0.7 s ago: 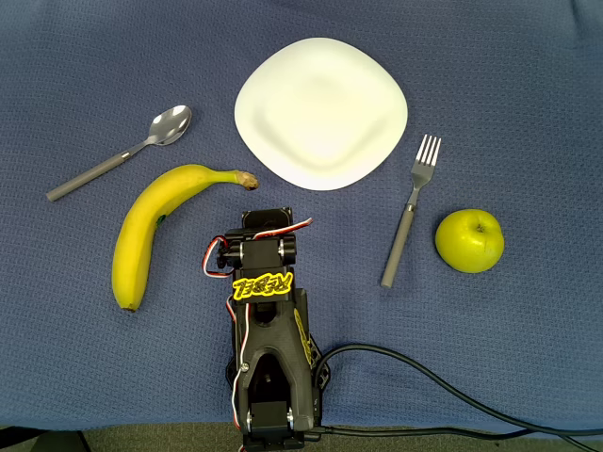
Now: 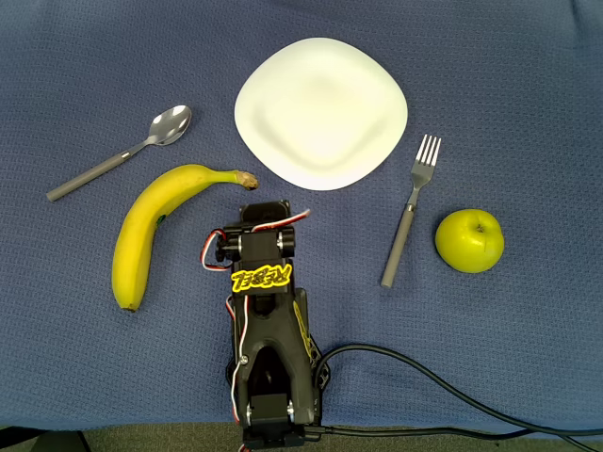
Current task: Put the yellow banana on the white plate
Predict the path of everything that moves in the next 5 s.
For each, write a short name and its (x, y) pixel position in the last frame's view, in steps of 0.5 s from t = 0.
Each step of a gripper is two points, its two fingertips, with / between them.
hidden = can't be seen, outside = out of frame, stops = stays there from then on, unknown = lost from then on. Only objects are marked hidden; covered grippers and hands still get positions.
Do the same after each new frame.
yellow banana: (155, 208) (155, 208) (155, 208) (155, 208) (155, 208) (155, 208) (156, 208) (153, 203) (167, 184) (232, 153) (297, 124)
black robot gripper: (266, 221)/(267, 229) (258, 202)/(260, 211) (220, 192)/(226, 205) (184, 186)/(198, 206) (161, 181)/(185, 212) (138, 177)/(172, 218) (141, 181)/(170, 216) (142, 184)/(165, 210) (157, 164)/(175, 193) (223, 131)/(230, 164) (289, 101)/(286, 135)

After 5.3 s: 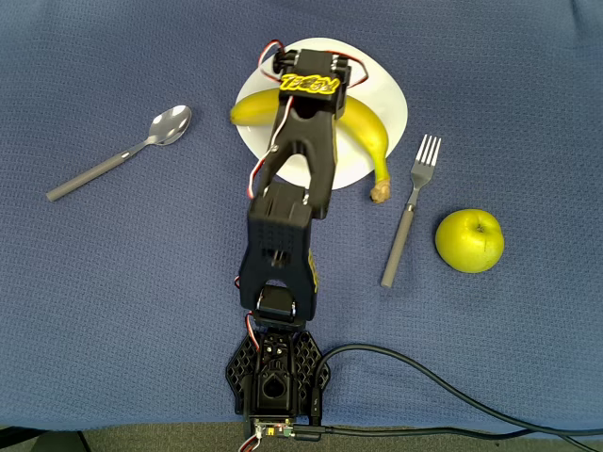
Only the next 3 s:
yellow banana: (320, 116) (328, 114) (336, 112) stops
black robot gripper: (312, 92)/(307, 126) (315, 86)/(308, 127) (318, 79)/(309, 129) (282, 113)/(280, 151) (270, 153)/(270, 180) (266, 193)/(266, 209) (263, 224)/(264, 233)

